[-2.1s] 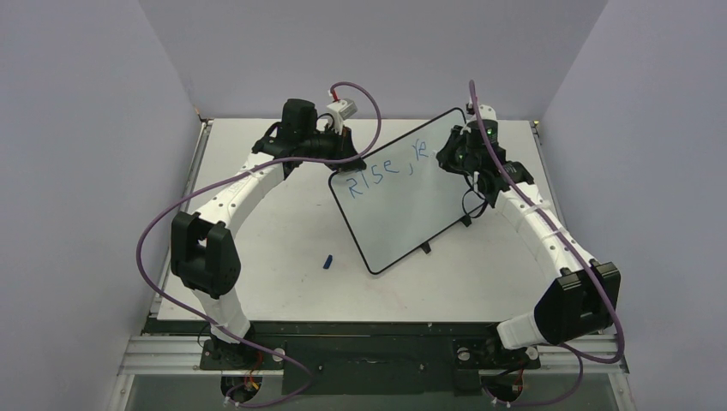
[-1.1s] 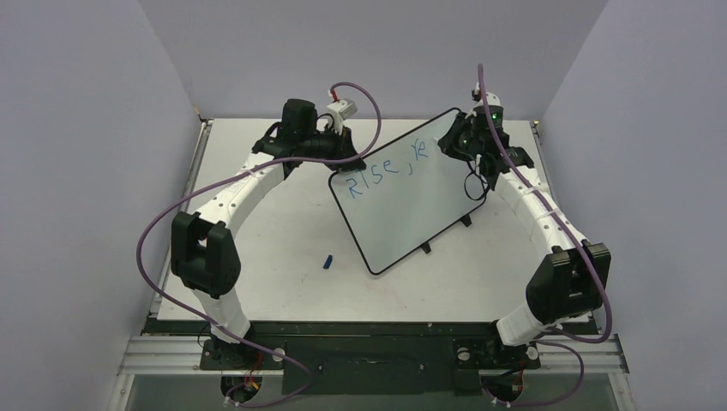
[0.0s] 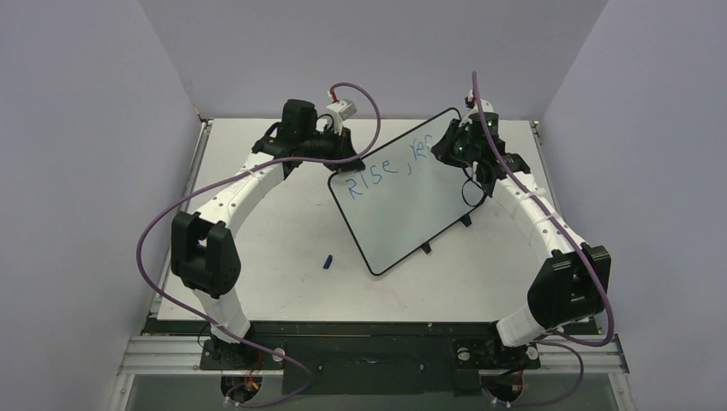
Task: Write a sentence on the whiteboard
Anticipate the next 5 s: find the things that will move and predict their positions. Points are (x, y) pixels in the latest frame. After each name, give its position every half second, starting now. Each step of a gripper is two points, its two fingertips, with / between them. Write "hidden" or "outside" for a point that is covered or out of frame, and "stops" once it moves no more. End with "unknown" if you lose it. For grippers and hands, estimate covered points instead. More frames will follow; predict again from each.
white marker pen: (435, 151) (438, 156) (440, 152) (446, 149) (446, 146) (445, 144) (444, 142) (445, 147) (446, 143) stops
robot's right gripper: (433, 150)/(436, 151) (436, 156)/(439, 156) (438, 151)/(441, 152) (445, 148)/(448, 149) (445, 129)/(448, 130) (443, 132)/(446, 133) (443, 143)/(446, 144) (444, 150)/(447, 150) (444, 141)/(446, 142) (446, 136)/(449, 137) (447, 143)/(450, 144)

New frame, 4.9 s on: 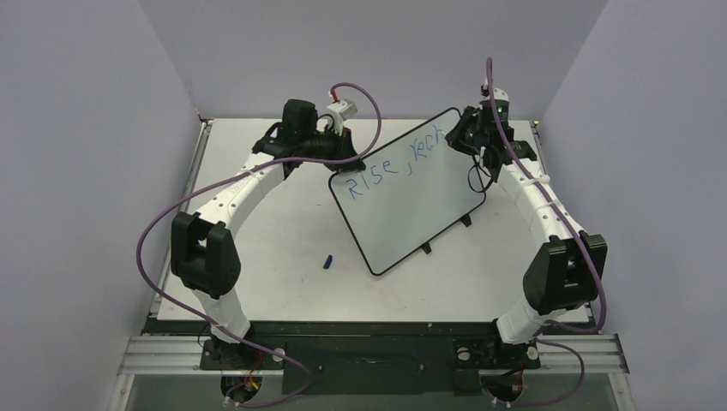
white marker pen: (449, 139) (451, 151) (455, 153) (437, 183) (425, 203) (408, 217) (384, 223) (369, 220) (368, 221) (369, 229) (369, 237)
robot's right gripper: (447, 138)/(450, 139) (451, 150)/(454, 151) (455, 151)/(458, 152) (435, 182)/(438, 182) (426, 204)/(429, 204) (408, 215)/(411, 215) (381, 223)/(384, 222) (365, 218)/(368, 216) (367, 217)/(370, 216) (368, 234)/(371, 232) (370, 239)/(373, 238)

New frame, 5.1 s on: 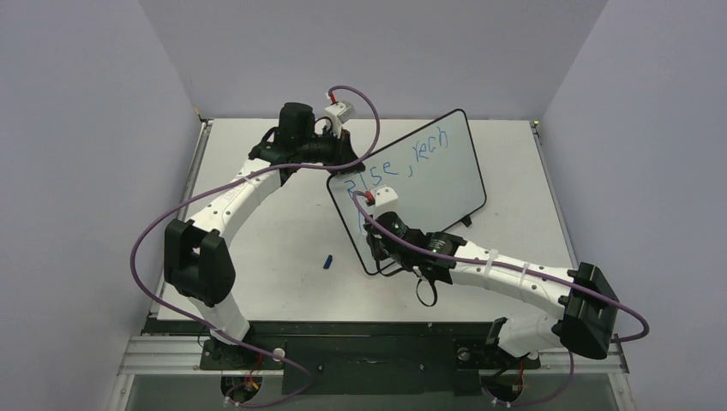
white marker pen: (369, 238) (366, 227) (369, 224) (372, 233) (377, 234) (383, 226) (377, 222) (376, 223) (380, 232) (377, 221) (372, 214)
robot's right gripper: (370, 238)/(373, 237) (365, 227)/(368, 226) (370, 224)/(373, 223) (374, 237)/(377, 236) (376, 234)/(379, 233) (383, 223)/(387, 222) (377, 220)/(380, 219) (377, 220)/(380, 220) (381, 233)/(384, 232) (377, 218)/(380, 217) (372, 212)/(375, 211)

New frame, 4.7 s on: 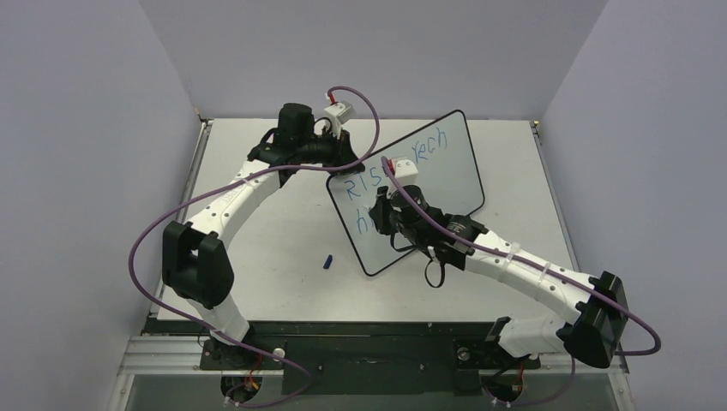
robot's right gripper: (372, 212)/(375, 211) (372, 212)/(375, 212) (377, 216)/(380, 215) (383, 208)/(387, 208) (386, 208)/(389, 207) (386, 211)/(389, 210) (385, 211)/(388, 210) (378, 217)/(381, 216) (380, 225)/(383, 224) (387, 217)/(390, 216) (385, 207)/(388, 207)

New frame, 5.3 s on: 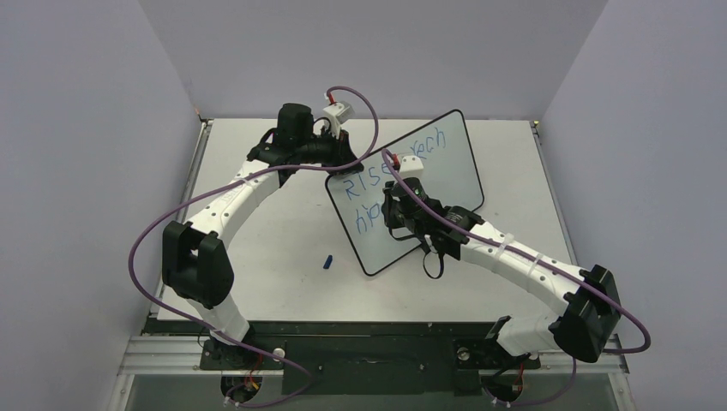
white marker pen: (384, 209) (386, 225) (387, 237) (382, 235) (384, 226) (387, 212) (390, 202) (393, 216) (394, 220) (392, 211) (394, 205)
robot's right gripper: (385, 208)/(388, 207) (387, 224)/(390, 223) (388, 236)/(391, 236) (383, 234)/(386, 234) (386, 223)/(389, 222) (393, 202)/(396, 202) (390, 198)/(393, 198) (394, 214)/(397, 214) (394, 220)/(397, 219) (391, 207)/(394, 207) (395, 203)/(398, 203)

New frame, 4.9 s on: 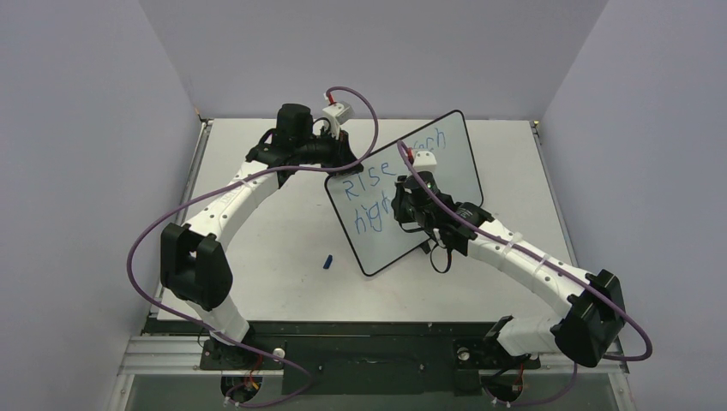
white marker pen: (393, 204) (398, 212) (401, 216) (405, 205) (403, 205) (406, 203) (410, 201) (408, 198) (402, 200) (402, 208) (410, 207)
robot's right gripper: (395, 203)/(398, 203) (398, 211)/(402, 211) (402, 215)/(405, 215) (407, 202)/(410, 202) (404, 205)/(407, 205) (407, 202)/(410, 202) (410, 200)/(414, 200) (408, 197)/(411, 197) (400, 199)/(403, 199) (401, 208)/(404, 207) (410, 212)/(413, 212)

